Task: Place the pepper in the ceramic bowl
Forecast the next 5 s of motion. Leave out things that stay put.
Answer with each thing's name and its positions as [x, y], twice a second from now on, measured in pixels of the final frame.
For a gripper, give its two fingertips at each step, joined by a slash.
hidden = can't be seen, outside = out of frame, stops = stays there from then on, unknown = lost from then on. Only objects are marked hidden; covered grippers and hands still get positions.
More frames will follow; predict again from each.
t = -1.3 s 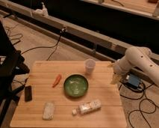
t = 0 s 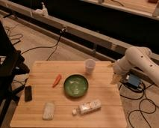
robot's right gripper: [111, 84]/[108, 68] [111, 84]/[108, 68] [106, 77]/[101, 62] [86, 73]/[78, 59] [85, 73]/[78, 59] [79, 72]/[70, 59] [67, 76]/[56, 64] [60, 80]/[48, 70] [59, 83]/[48, 72] [56, 89]/[46, 79] [63, 87]/[53, 77]

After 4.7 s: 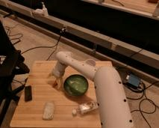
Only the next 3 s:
red chili pepper: [57, 81] [57, 81] [58, 82] [61, 80] [64, 77] [70, 82] [77, 89]
robot's right gripper: [59, 89]/[49, 80] [63, 85]/[56, 77] [58, 81]/[56, 79] [58, 78]/[58, 77] [64, 76]/[64, 75] [75, 85]/[72, 78] [83, 98]/[79, 81]

